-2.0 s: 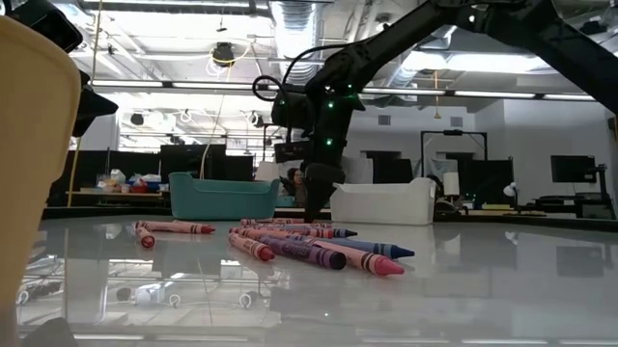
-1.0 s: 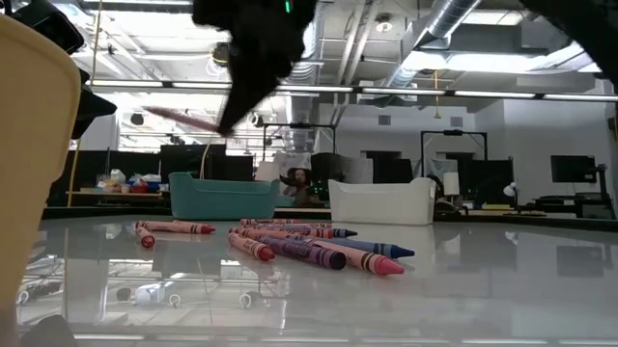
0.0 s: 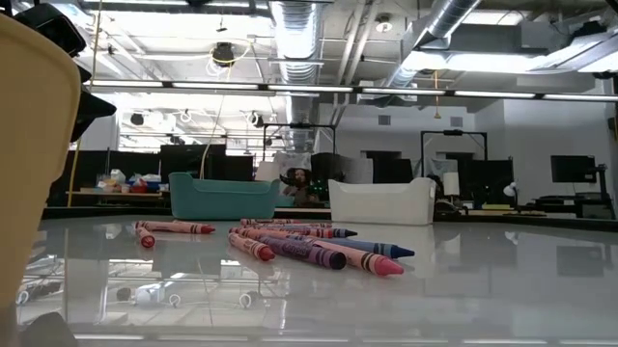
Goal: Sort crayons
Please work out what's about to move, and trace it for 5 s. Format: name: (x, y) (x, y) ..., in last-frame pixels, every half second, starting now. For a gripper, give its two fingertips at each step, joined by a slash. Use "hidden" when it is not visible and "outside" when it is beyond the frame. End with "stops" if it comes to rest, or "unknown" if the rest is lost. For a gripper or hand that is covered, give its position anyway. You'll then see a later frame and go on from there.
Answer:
robot's right gripper: outside outside outside (202, 71)/(205, 78) (270, 163)/(270, 162) (276, 185)/(276, 183) (273, 216)/(272, 212) (275, 214)/(277, 210) (276, 214)/(278, 211) (277, 236)/(279, 233) (291, 242)/(292, 241)

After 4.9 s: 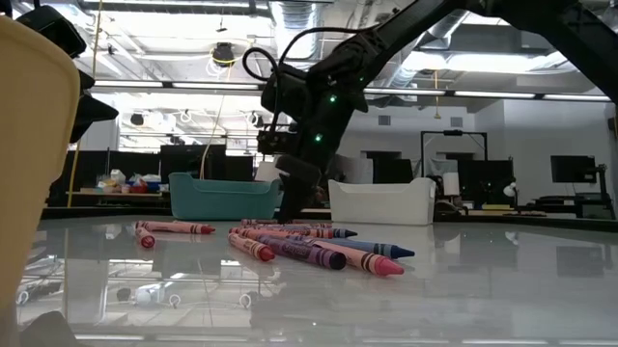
pink crayon: (274, 224) (277, 224) (166, 48) hidden hidden hidden hidden hidden hidden hidden hidden
pink crayon: (295, 227) (295, 227) (295, 227) (295, 227) (295, 227) (295, 227) (295, 227) (295, 227) (295, 227) (294, 219) (265, 174)
robot's right gripper: (290, 241)/(291, 239) (284, 227)/(284, 227) (196, 70)/(196, 70) outside outside (91, 7)/(99, 22) (293, 170)/(293, 169) (307, 192)/(304, 187) (315, 235)/(309, 228) (313, 237)/(313, 236) (273, 176)/(273, 176)

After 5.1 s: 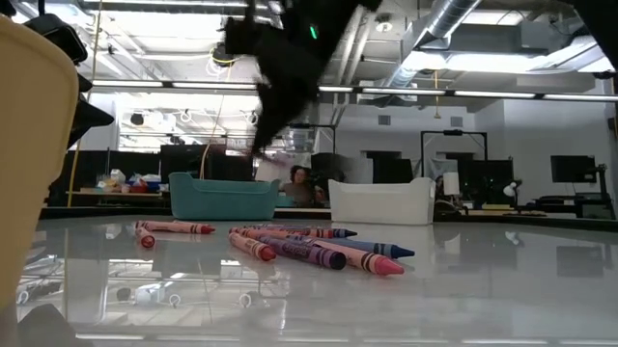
pink crayon: (251, 155) (147, 3) hidden hidden hidden hidden hidden hidden hidden hidden hidden
red crayon: (295, 231) (295, 231) (295, 231) (295, 231) (295, 231) (295, 231) (295, 231) (295, 231) (289, 231) (257, 201) (130, 50)
dark blue crayon: (315, 231) (315, 231) (315, 231) (315, 231) (315, 231) (315, 231) (315, 231) (315, 231) (333, 233) (351, 234) (351, 234)
robot's left gripper: (112, 119)/(93, 89) (115, 119)/(98, 90) (118, 120)/(105, 90) stops
robot's right gripper: (254, 156)/(254, 156) outside outside outside outside (239, 75)/(242, 79) (296, 191)/(298, 189) (278, 214)/(285, 211) (275, 247)/(281, 243) (265, 231)/(265, 230) (110, 62)/(110, 63)

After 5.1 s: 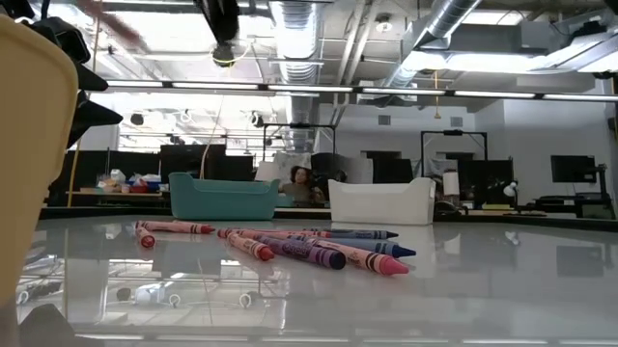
dark blue crayon: (351, 234) (351, 234) (351, 234) (351, 234) (351, 234) (351, 234) (351, 234) (349, 234) (343, 215) (334, 184) (343, 176)
robot's left gripper: (121, 117)/(109, 88) (121, 116)/(109, 86) (121, 116)/(109, 87) (122, 117)/(111, 88) (123, 117)/(111, 88) (112, 114)/(93, 81) (111, 111)/(89, 79) (112, 111)/(90, 80) (116, 112)/(97, 82) stops
robot's right gripper: outside outside outside outside (286, 90)/(287, 93) (367, 182)/(365, 180) (351, 218)/(349, 217) (363, 245)/(361, 242) (372, 251)/(372, 250) (347, 209)/(347, 209) (342, 141)/(342, 141)

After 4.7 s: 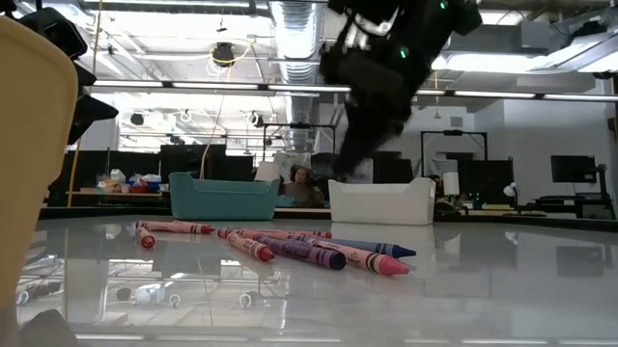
dark blue crayon: (330, 172) (351, 179) (373, 186) hidden hidden hidden hidden hidden hidden hidden hidden
blue crayon: (361, 247) (361, 247) (361, 247) (361, 247) (361, 247) (361, 247) (361, 247) (361, 247) (365, 247) (375, 194) (386, 141)
robot's right gripper: (338, 177)/(338, 177) (355, 149)/(355, 149) (376, 187)/(377, 187) (373, 191)/(380, 191) (331, 171)/(337, 175) (351, 160)/(357, 168) (360, 188)/(368, 193) (359, 216)/(367, 219) (380, 258)/(388, 256) (396, 259)/(396, 258) (405, 145)/(405, 145)

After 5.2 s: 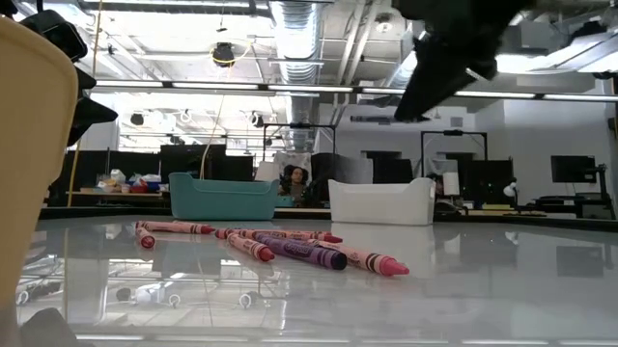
blue crayon: (390, 120) (382, 131) (375, 172) hidden hidden hidden hidden hidden hidden hidden hidden
robot's right gripper: (401, 117)/(401, 117) (390, 129)/(390, 129) (378, 171)/(379, 171) (383, 197)/(388, 196) (353, 146)/(360, 148) (288, 90)/(293, 99) (266, 177)/(273, 178) (271, 216)/(278, 213) (283, 229)/(289, 225) (303, 239)/(307, 236) (306, 235)/(307, 235)

